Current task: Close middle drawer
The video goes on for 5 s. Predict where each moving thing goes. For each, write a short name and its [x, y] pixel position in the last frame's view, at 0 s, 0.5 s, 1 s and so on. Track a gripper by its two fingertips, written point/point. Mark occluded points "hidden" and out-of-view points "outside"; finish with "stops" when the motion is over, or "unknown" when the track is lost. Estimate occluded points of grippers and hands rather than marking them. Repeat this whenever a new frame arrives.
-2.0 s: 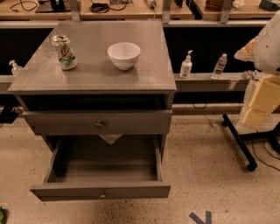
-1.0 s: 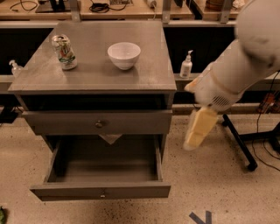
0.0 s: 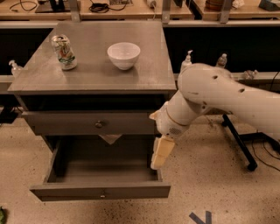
robot gripper: [150, 116]/[155, 168] [137, 132]/[142, 183] [133, 136]/[137, 186] [133, 137]/[137, 186] [134, 142]/[139, 189] [136, 148]/[141, 192] [136, 154]/[140, 196] [136, 154]/[140, 196] [136, 155]/[140, 196] [134, 160]/[138, 191] [134, 161]/[137, 187]

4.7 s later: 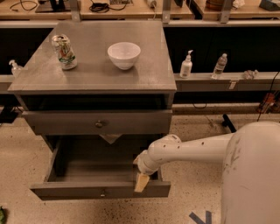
gray drawer with round knob: [104, 166] [105, 163] [105, 160] [105, 158] [105, 157] [106, 156] stops
robot gripper: [133, 162]/[138, 191] [134, 160]/[137, 185] [135, 157]/[137, 180] [134, 154]/[136, 178] [134, 153]/[136, 177] [131, 147]/[133, 173] [128, 140]/[129, 168] [125, 146]/[128, 174] [123, 161]/[124, 176] [120, 174]/[121, 178] [119, 176]/[119, 180]

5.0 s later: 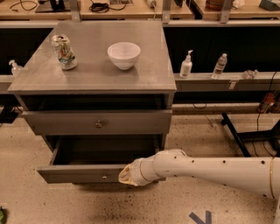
gray drawer with round knob: [106, 155] [106, 155] [106, 155] [106, 155] [106, 155] [106, 155] [106, 154] [107, 152] [107, 148] [108, 144] [108, 141]
robot gripper: [119, 176]/[119, 180] [119, 170]/[119, 174] [118, 172]/[119, 176] [117, 177]/[117, 180] [115, 180]/[116, 183] [114, 182]/[115, 185] [115, 180]/[116, 183] [117, 176]/[117, 179] [119, 170]/[119, 173] [120, 163]/[121, 166] [121, 161]/[121, 164]

